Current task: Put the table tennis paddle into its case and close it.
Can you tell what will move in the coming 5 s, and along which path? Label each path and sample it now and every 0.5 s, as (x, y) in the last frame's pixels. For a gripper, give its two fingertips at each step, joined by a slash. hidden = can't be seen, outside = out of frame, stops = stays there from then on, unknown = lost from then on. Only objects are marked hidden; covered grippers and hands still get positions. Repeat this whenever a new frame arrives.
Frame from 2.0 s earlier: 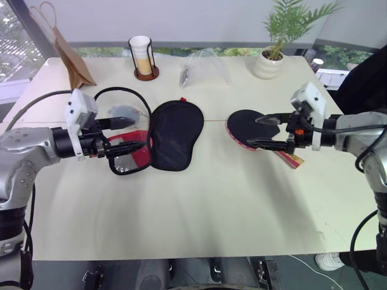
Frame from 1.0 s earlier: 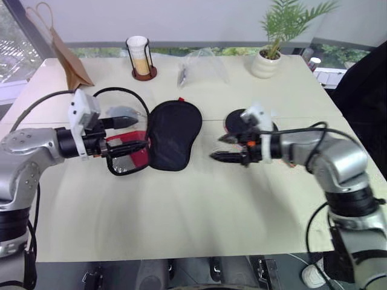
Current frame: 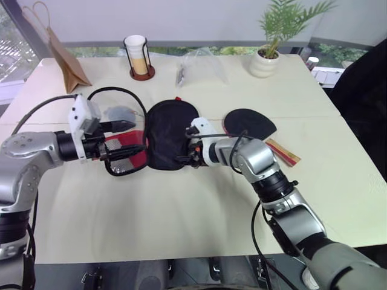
black and red paddle case: (145, 131) (144, 134) (169, 147) (180, 166) (185, 176) (183, 180) stops
table tennis paddle: (258, 135) (258, 135) (258, 135) (258, 135) (258, 135) (258, 135) (258, 135) (251, 134) (240, 133) (228, 132) (219, 143)
blue and white plush keychain: (120, 117) (119, 118) (141, 116) (150, 122) (153, 131) (148, 134) stops
left gripper: (136, 125)/(146, 147) (135, 126)/(145, 148) (137, 122)/(148, 144) (139, 120)/(150, 143) (141, 122)/(151, 144) (143, 123)/(153, 145) (144, 122)/(154, 144) (147, 121)/(157, 143) (152, 119)/(161, 142) (157, 118)/(165, 140) (159, 118)/(165, 141)
right gripper: (186, 147)/(174, 159) (186, 149)/(183, 153) (218, 160)/(217, 163) (234, 175)/(233, 178) (243, 178)/(241, 181) (256, 152)/(245, 171) (281, 143)/(265, 158) (278, 144)/(264, 158) (265, 147)/(254, 157) (252, 150)/(245, 157) (241, 159)/(236, 165)

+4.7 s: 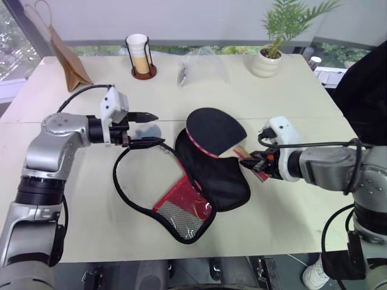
black and red paddle case: (183, 180) (183, 180) (183, 180) (183, 180) (183, 180) (183, 180) (185, 180) (191, 178) (203, 173) (216, 169) (230, 155)
table tennis paddle: (222, 139) (217, 145) (211, 151) (210, 152) (210, 153) (211, 155) (212, 156) (215, 155) (218, 154) (221, 152) (223, 152)
blue and white plush keychain: (148, 134) (148, 134) (148, 134) (148, 134) (148, 134) (148, 134) (151, 133) (155, 133) (160, 132) (164, 132) (167, 132)
left gripper: (159, 118)/(166, 140) (158, 119)/(164, 142) (157, 120)/(163, 143) (157, 122)/(163, 144) (150, 125)/(156, 147) (137, 129)/(143, 150) (126, 135)/(134, 156) (135, 142)/(142, 163) (158, 144)/(164, 166) (180, 146)/(186, 169) (209, 140)/(213, 161)
right gripper: (246, 156)/(239, 163) (238, 161)/(233, 167) (231, 166)/(226, 171) (227, 168)/(223, 172) (234, 156)/(226, 167) (246, 136)/(234, 157) (246, 134)/(237, 160) (249, 129)/(239, 157) (255, 126)/(245, 156) (262, 123)/(252, 154) (279, 110)/(264, 140)

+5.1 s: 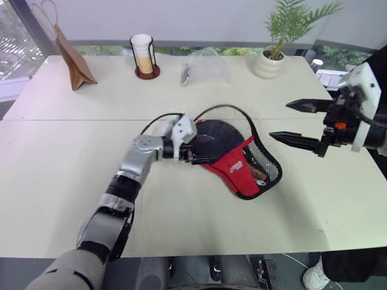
black and red paddle case: (233, 153) (229, 158) (229, 158) (228, 158) (225, 160) (221, 166) (218, 172) (217, 178) stops
table tennis paddle: (223, 152) (223, 152) (223, 152) (222, 152) (219, 153) (218, 159) (218, 164) (218, 170) stops
left gripper: (215, 138)/(220, 158) (207, 136)/(214, 153) (187, 130)/(193, 152) (174, 124)/(178, 150) (169, 120)/(176, 146) (169, 117)/(176, 143) (170, 114)/(178, 141) (170, 114)/(177, 141) (169, 115)/(177, 141) (166, 115)/(174, 140) (159, 114)/(168, 139)
right gripper: (285, 105)/(268, 134) (275, 134)/(261, 152) (264, 146)/(253, 158) (254, 157)/(246, 164) (244, 166)/(240, 169) (235, 177)/(233, 179) (228, 185)/(226, 187) (224, 194)/(223, 196) (222, 196)/(220, 198) (222, 181)/(215, 188) (224, 153)/(216, 171)

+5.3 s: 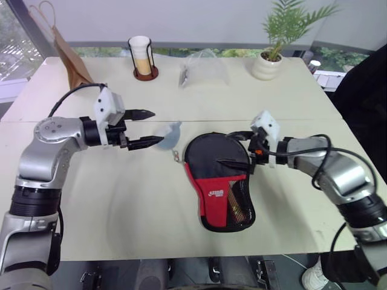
blue and white plush keychain: (167, 137) (167, 137) (167, 137) (168, 135) (170, 132) (178, 117) (192, 109) (211, 106) (228, 110) (244, 117) (257, 125)
left gripper: (155, 114)/(164, 138) (150, 120)/(159, 142) (156, 118)/(163, 140) (163, 126)/(167, 139) (169, 132)/(171, 135) (179, 118)/(180, 121) (194, 108)/(195, 111) (213, 105)/(214, 108) (230, 109)/(231, 112) (245, 116)/(246, 119) (258, 121)/(261, 129)
right gripper: (225, 136)/(216, 161) (213, 153)/(206, 175) (208, 152)/(201, 174) (209, 153)/(202, 174) (210, 153)/(203, 175) (208, 152)/(200, 175) (203, 154)/(195, 177) (200, 154)/(192, 177) stops

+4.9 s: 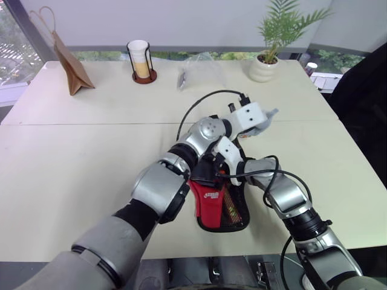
black and red paddle case: (216, 181) (218, 181) (223, 182) stops
table tennis paddle: (216, 172) (218, 172) (223, 173) stops
blue and white plush keychain: (256, 123) (259, 131) (260, 136) (260, 138) (260, 138) (260, 138) (262, 141) (261, 140) (267, 155) (277, 172) (284, 191)
left gripper: (255, 122)/(256, 126) (252, 114)/(260, 131) (225, 97)/(235, 121) (217, 113)/(225, 137) (225, 134)/(230, 157) (232, 152)/(235, 175) stops
right gripper: (199, 156)/(192, 179) (202, 155)/(194, 178) (210, 155)/(202, 178) (233, 144)/(223, 167) (252, 129)/(241, 152) (267, 117)/(259, 140) (263, 127)/(260, 152) (264, 137)/(262, 145) (270, 156)/(269, 162) (282, 173)/(280, 179) (290, 191)/(289, 199)

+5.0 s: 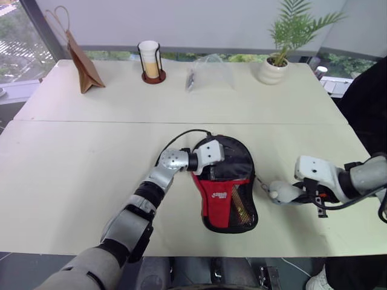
blue and white plush keychain: (285, 193) (288, 209) (285, 220) (285, 239) (290, 253) (290, 257) (287, 235) (276, 217) (273, 211) stops
left gripper: (233, 152)/(236, 175) (236, 153)/(238, 176) (236, 153)/(238, 176) (236, 153)/(238, 176) (236, 153)/(238, 176) (236, 153)/(238, 176) (234, 153)/(237, 176) (231, 152)/(234, 175) (213, 141)/(218, 164) (179, 123)/(191, 150) (160, 135)/(172, 165)
right gripper: (290, 193)/(290, 200) (296, 209)/(296, 217) (293, 219)/(293, 227) (293, 236)/(293, 243) (294, 248)/(294, 256) (293, 252)/(294, 260) (288, 227)/(290, 238) (280, 199)/(289, 227) (278, 163)/(282, 199) (284, 146)/(278, 177) (294, 138)/(286, 169)

